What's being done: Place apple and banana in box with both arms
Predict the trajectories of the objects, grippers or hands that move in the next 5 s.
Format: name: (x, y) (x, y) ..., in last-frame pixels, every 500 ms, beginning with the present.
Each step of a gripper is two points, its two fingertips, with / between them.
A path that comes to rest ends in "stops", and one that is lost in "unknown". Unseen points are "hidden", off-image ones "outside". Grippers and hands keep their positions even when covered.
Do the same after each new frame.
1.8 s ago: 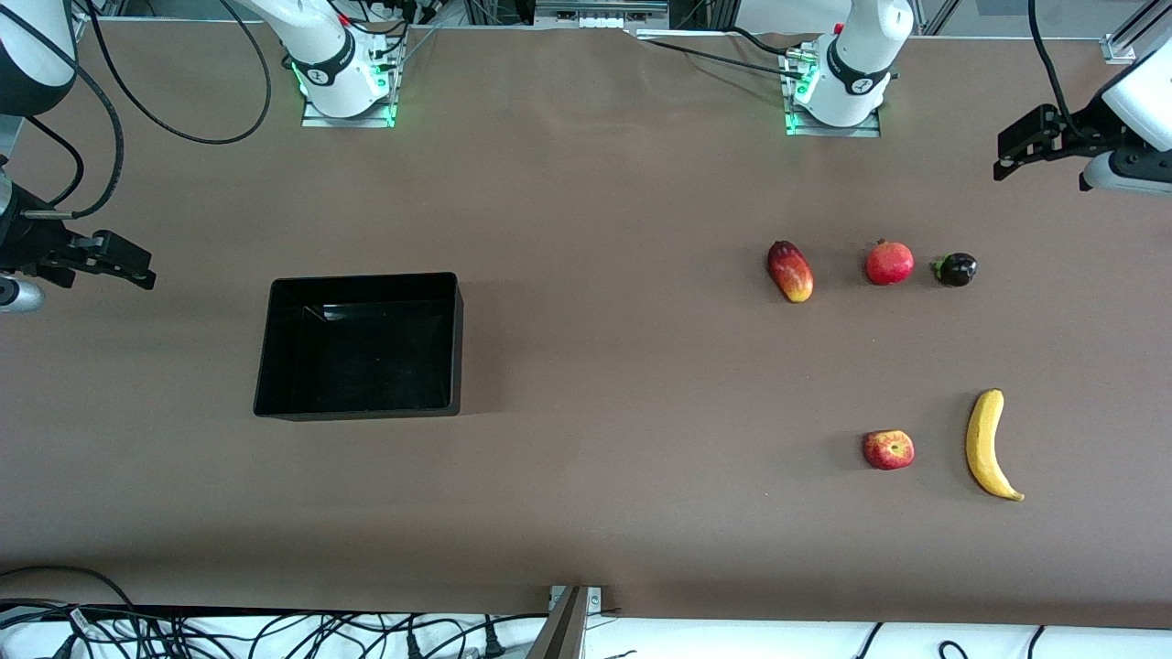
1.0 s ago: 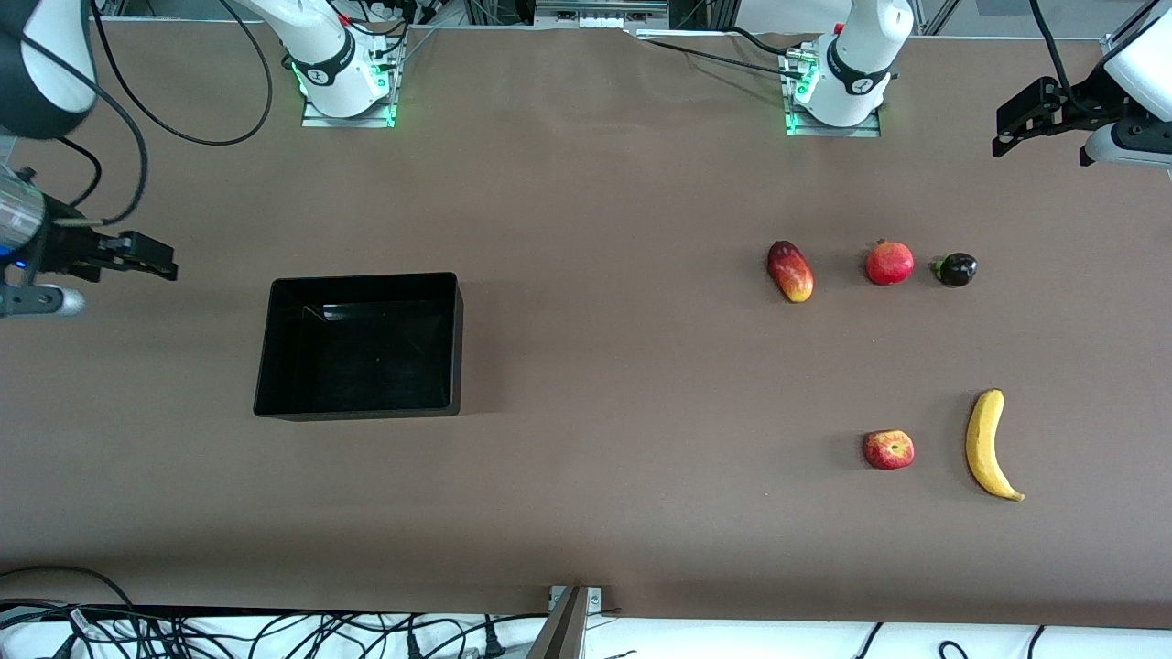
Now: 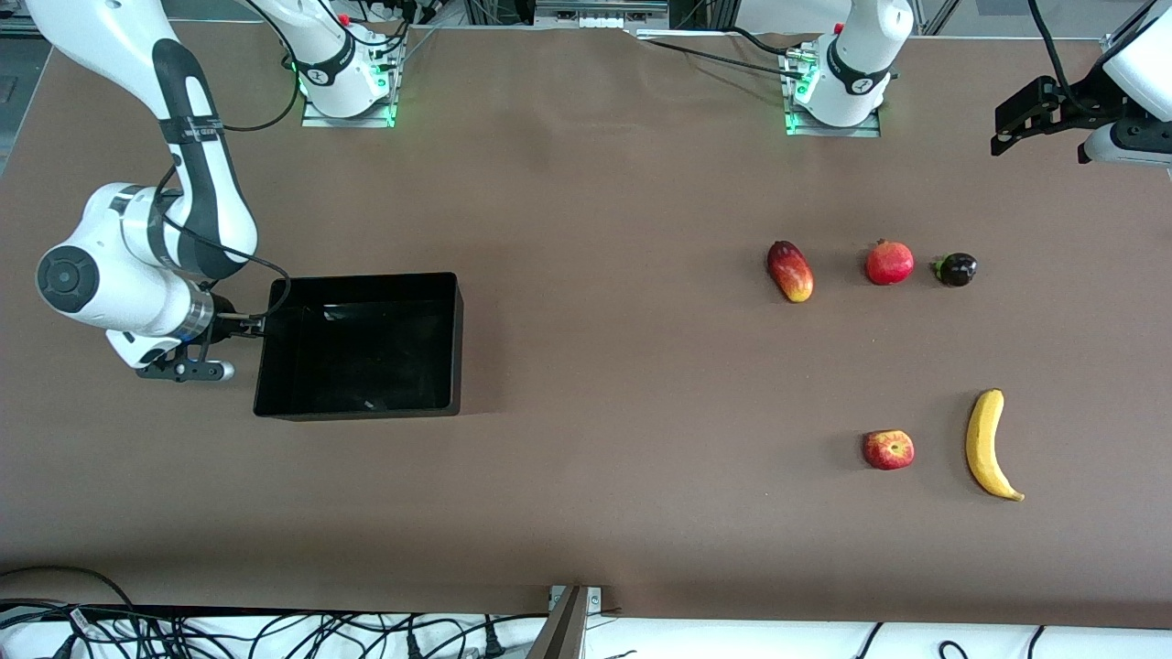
black box: (359, 346) (414, 344) (468, 342) (526, 340) (628, 326) (674, 326) stops
red-yellow apple: (888, 449) (888, 449) (888, 449) (888, 449) (888, 449) (888, 449) (888, 449) (888, 449) (888, 449) (832, 387) (763, 323)
robot's left gripper: (993, 152)/(1073, 160) (992, 152)/(1071, 159) (985, 176)/(1063, 183) (939, 330)/(1006, 335) (898, 410)/(957, 414) (877, 448)/(931, 451) (865, 458)/(917, 461) (859, 463)/(906, 467) (863, 467)/(896, 470) (835, 432)/(870, 432) (740, 346)/(776, 339)
robot's right gripper: (228, 332)/(278, 334) (259, 326)/(277, 327) (307, 342)/(310, 342) (425, 321)/(428, 321) (533, 304)/(536, 304) (577, 308)/(580, 308) (565, 315)/(588, 313) (396, 350)/(450, 360) (251, 288)/(308, 300) (142, 226)/(203, 233) (105, 205)/(173, 208)

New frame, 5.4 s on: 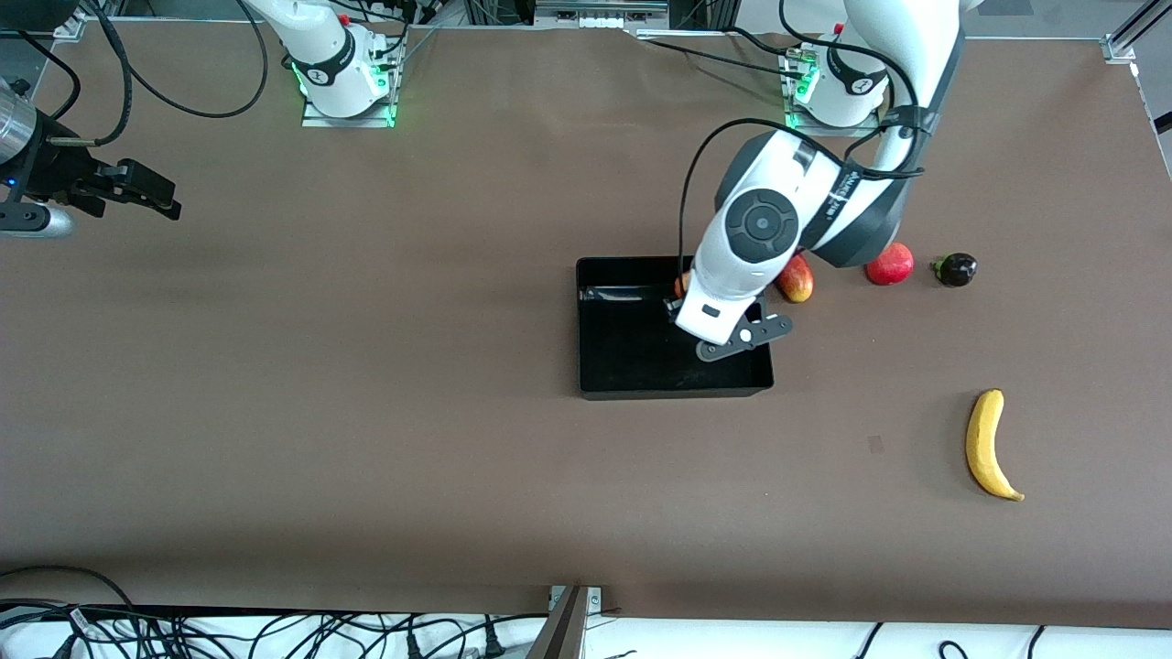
red-yellow apple: (696, 289) (654, 278) hidden hidden (632, 286) stops
robot's left gripper: (682, 313)/(716, 302) (642, 300)/(672, 289) (630, 298)/(659, 289) (625, 306)/(653, 297) (622, 312)/(655, 303) (630, 314)/(675, 299) (766, 364)/(818, 351) (904, 384)/(958, 386) (945, 408)/(1000, 419) (965, 424)/(1020, 441) (952, 433)/(999, 447)
robot's right gripper: (105, 210)/(174, 213) (97, 219)/(168, 222) (92, 225)/(164, 227) stops

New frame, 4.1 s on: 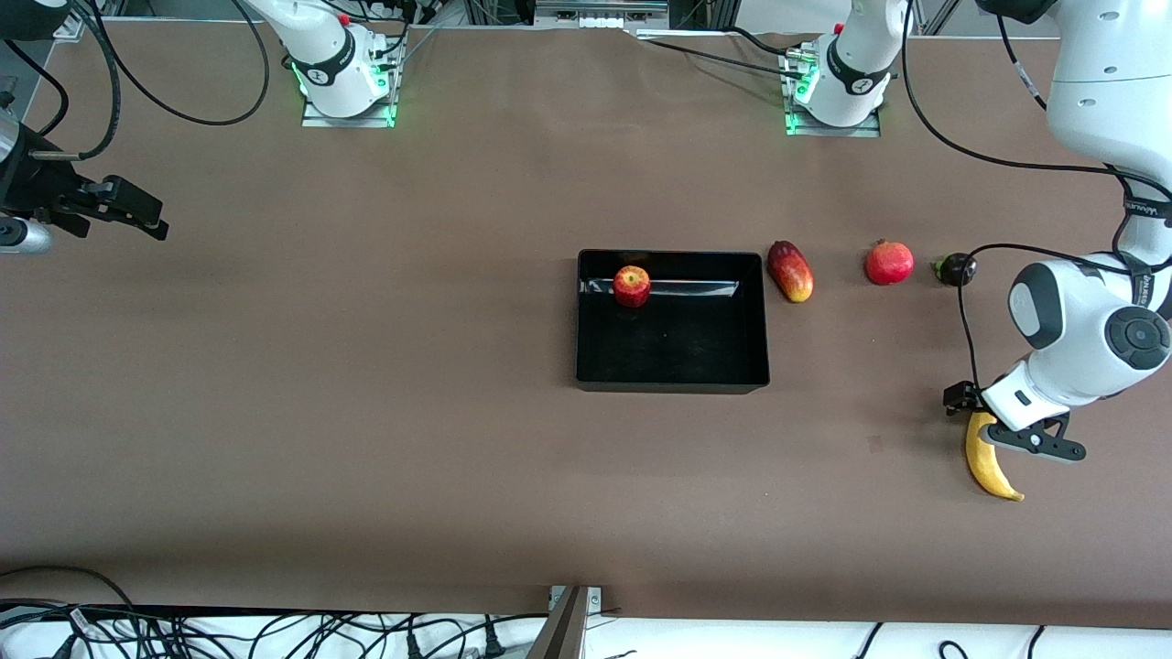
yellow banana: (987, 447) (985, 447) (983, 447) (979, 440) (916, 389) (800, 346) (755, 334) (713, 323) (696, 323) (694, 332) (694, 336)
robot's left gripper: (950, 412)/(1005, 425) (960, 428)/(1015, 445) (955, 435)/(992, 446) (959, 430)/(977, 436) (894, 384)/(914, 388) (778, 354)/(798, 353) (717, 329)/(736, 328) (683, 322)/(701, 321) (669, 324)/(687, 323) (669, 336)/(686, 335) (667, 338)/(694, 336)

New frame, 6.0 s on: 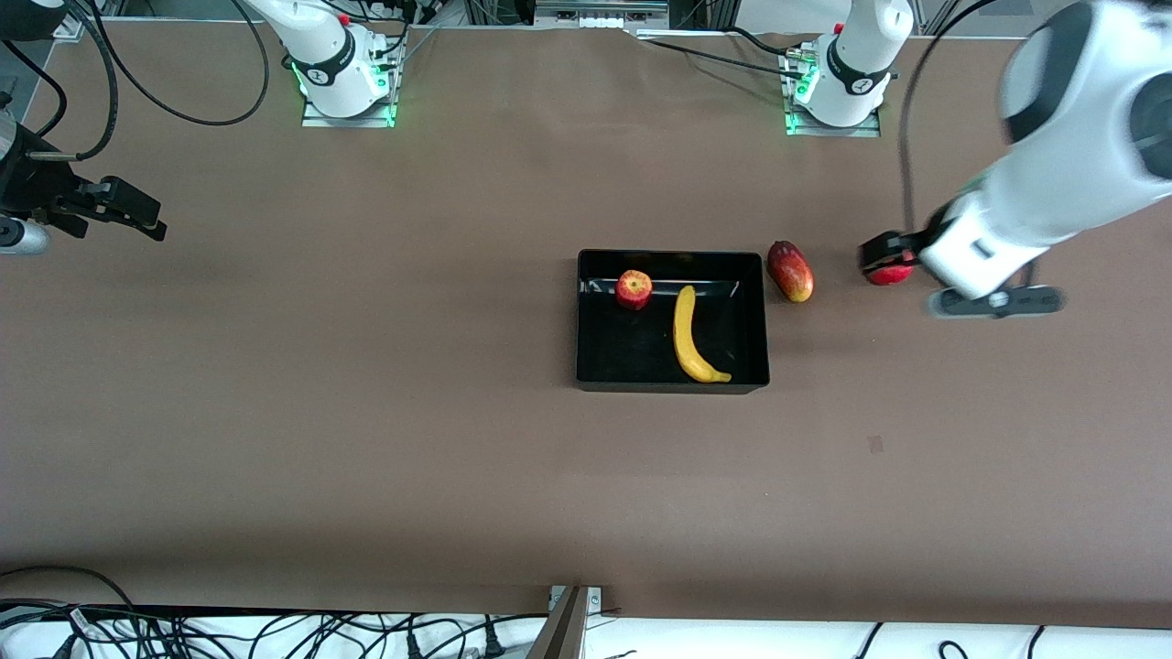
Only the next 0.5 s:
robot's left gripper: (862, 270)/(929, 268) (985, 220)/(1062, 226)

